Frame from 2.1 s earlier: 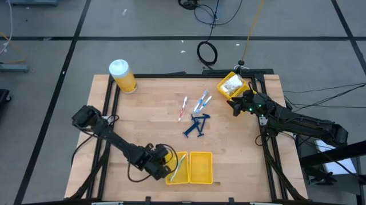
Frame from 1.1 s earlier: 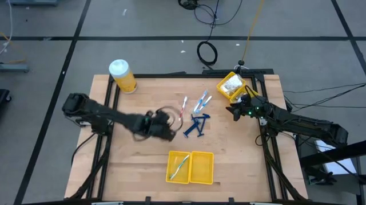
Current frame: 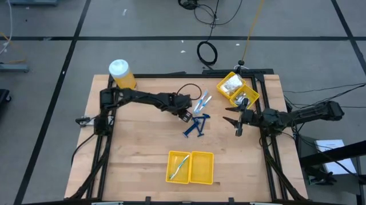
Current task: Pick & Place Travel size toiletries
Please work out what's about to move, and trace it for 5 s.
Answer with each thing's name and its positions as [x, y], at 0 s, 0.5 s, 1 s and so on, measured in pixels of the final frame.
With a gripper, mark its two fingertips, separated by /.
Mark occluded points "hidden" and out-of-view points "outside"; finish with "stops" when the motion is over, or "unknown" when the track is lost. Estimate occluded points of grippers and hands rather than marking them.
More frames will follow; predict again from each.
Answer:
robot's left gripper: [179, 110]/[183, 113] [178, 112]/[181, 114] [180, 112]/[180, 112] [179, 152]/[180, 152] [181, 170]/[181, 170] [179, 168]/[183, 173] [187, 166]/[192, 174] [192, 165]/[196, 170] [184, 160]/[188, 164] [189, 168]/[192, 172] [179, 169]/[182, 173]

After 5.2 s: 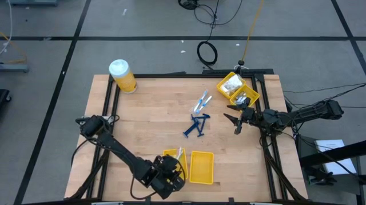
red and white toothbrush: [176, 161] [176, 161] [176, 161] [176, 162] [185, 163] stops
green and white toothbrush: hidden hidden [174, 165] [174, 165] [184, 165] stops
robot's left gripper: [178, 167]/[182, 172] [174, 168]/[178, 171] [167, 161]/[172, 165] [150, 155]/[155, 156] [168, 154]/[172, 156] [158, 135]/[163, 137] [192, 101]/[195, 104] [198, 99]/[201, 103] [163, 115]/[164, 120] [157, 112]/[159, 116] [157, 114]/[159, 118]
robot's right gripper: [224, 113]/[227, 106] [224, 113]/[227, 106] [224, 113]/[227, 106] [224, 113]/[227, 106] [224, 113]/[227, 106] [224, 113]/[227, 106] [224, 113]/[227, 106] [223, 116]/[225, 109] [216, 111]/[218, 104] [206, 103]/[207, 96] [207, 107]/[207, 101]

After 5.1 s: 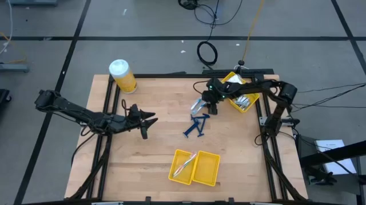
wrapped blue toothbrush: [202, 106] [203, 104] [197, 116] [196, 128] [195, 132] [188, 137] [178, 143] [176, 159] [176, 162] [177, 164] [178, 166]
wrapped blue toothbrush: [200, 101] [204, 94] stops
robot's left gripper: [157, 114]/[159, 119] [157, 114]/[159, 119] [159, 116]/[161, 121] [179, 131]/[180, 137] [197, 128]/[198, 135] [197, 135]/[197, 135] [184, 144]/[184, 144] [180, 164]/[180, 164] [180, 165]/[180, 167] [182, 161]/[181, 167] [175, 162]/[176, 168]
robot's right gripper: [209, 110]/[209, 104] [210, 108]/[210, 107] [200, 116]/[200, 116] [195, 131]/[195, 130] [195, 135]/[195, 134] [195, 135]/[195, 134] [196, 138]/[194, 132] [195, 136]/[193, 128] stops

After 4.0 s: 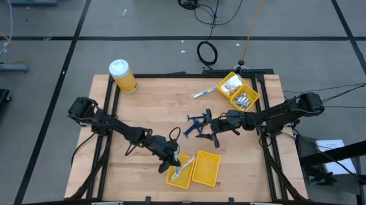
wrapped blue toothbrush: [176, 162] [177, 164] [178, 166] [179, 167] [183, 167] stops
wrapped blue toothbrush: [205, 92] [205, 92] [205, 92] [205, 92] [205, 92] [205, 92] [205, 92] [205, 92] [205, 96] [203, 106] [202, 116]
robot's left gripper: [180, 165]/[180, 167] [182, 161]/[181, 167] [175, 162]/[176, 168] [178, 164]/[178, 168] [180, 164]/[180, 169] [183, 151]/[180, 157] [184, 123]/[185, 130] [182, 108]/[184, 114] [179, 108]/[181, 114] [178, 110]/[180, 116] [178, 111]/[180, 116]
robot's right gripper: [195, 136]/[194, 129] [195, 136]/[194, 129] [195, 134]/[194, 127] [195, 134]/[194, 127] [195, 134]/[194, 127] [196, 117]/[197, 110] [206, 96]/[207, 91] [201, 95]/[202, 90] [207, 97]/[207, 93] [204, 98]/[204, 97] [195, 101]/[195, 101]

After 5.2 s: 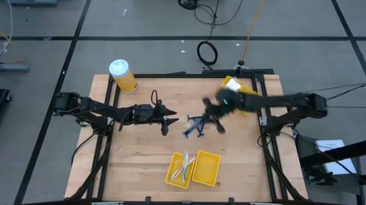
wrapped blue toothbrush: [201, 120] [204, 126] [207, 131] [209, 136] [209, 136] [209, 136] [202, 136] [187, 149] [178, 164] [180, 167] [181, 167]
robot's left gripper: [178, 114]/[179, 119] [187, 127]/[187, 133] [206, 130]/[206, 138] [208, 131]/[208, 138] [209, 131]/[208, 139] [214, 132]/[214, 140] [212, 136]/[212, 140] [193, 143]/[193, 144] [184, 167]/[184, 168] [185, 165]/[185, 169] [186, 156]/[186, 163]
robot's right gripper: [199, 121]/[198, 121] [207, 135]/[207, 134] [207, 137]/[207, 137] [207, 137]/[207, 136] [207, 137]/[207, 136] [207, 137]/[207, 137] [207, 138]/[207, 137] stops

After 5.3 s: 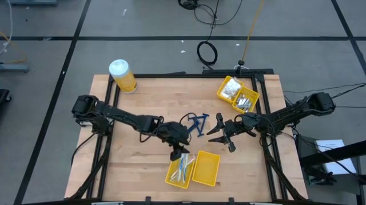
blue disposable razor: [198, 128] [198, 128] [198, 128] [198, 128] [198, 128] [201, 144] [203, 156] [203, 162] [203, 169] stops
robot's left gripper: [190, 145]/[189, 153] [191, 126]/[191, 135] [188, 117]/[190, 125] stops
robot's right gripper: [208, 140]/[206, 135] [207, 127]/[207, 122] [201, 128]/[202, 123] [197, 133]/[198, 128] [198, 131]/[198, 130] [197, 131]/[197, 130] [214, 165]/[213, 164] [212, 173]/[211, 171] [209, 168]/[206, 162] [202, 127]/[202, 122] [205, 120]/[204, 115]

